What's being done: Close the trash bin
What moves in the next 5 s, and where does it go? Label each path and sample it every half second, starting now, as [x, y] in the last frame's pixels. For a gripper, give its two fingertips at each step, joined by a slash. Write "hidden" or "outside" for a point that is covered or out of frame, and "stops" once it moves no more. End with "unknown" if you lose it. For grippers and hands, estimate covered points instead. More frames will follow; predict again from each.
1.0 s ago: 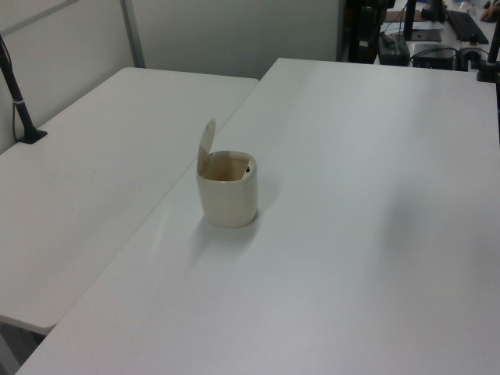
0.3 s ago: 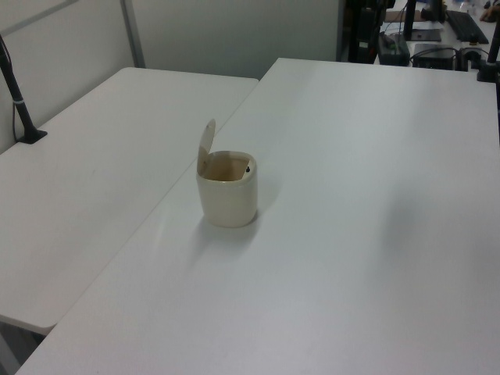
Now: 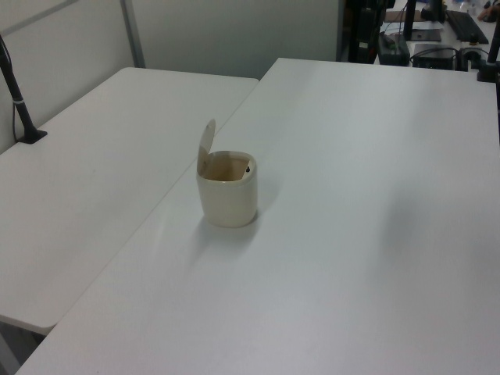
cream trash bin lid: [206, 146] [206, 146] [206, 146] [206, 146] [206, 146] [206, 146] [206, 146] [206, 146] [208, 147] [216, 153] [222, 162]
gripper: [372, 45]/[363, 59] [371, 47]/[363, 61] [345, 65]/[341, 81] [292, 81]/[286, 90] [229, 99]/[228, 99] [205, 107]/[204, 106] [202, 113]/[201, 113] [202, 120]/[201, 120] [204, 125]/[203, 125] [225, 136]/[225, 136] [237, 153]/[237, 153]

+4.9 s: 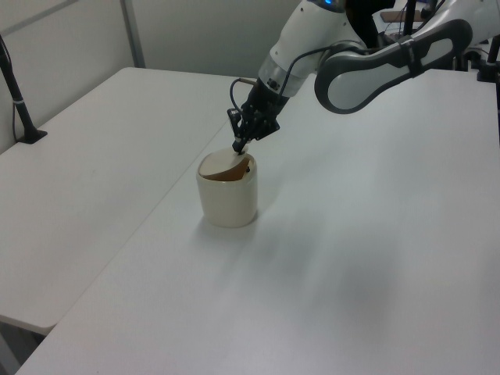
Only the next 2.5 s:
gripper: [236, 150]/[236, 150] [243, 162]/[243, 162] [244, 165]/[244, 165] [267, 128]/[267, 128] [352, 73]/[331, 79] [394, 45]/[376, 55]

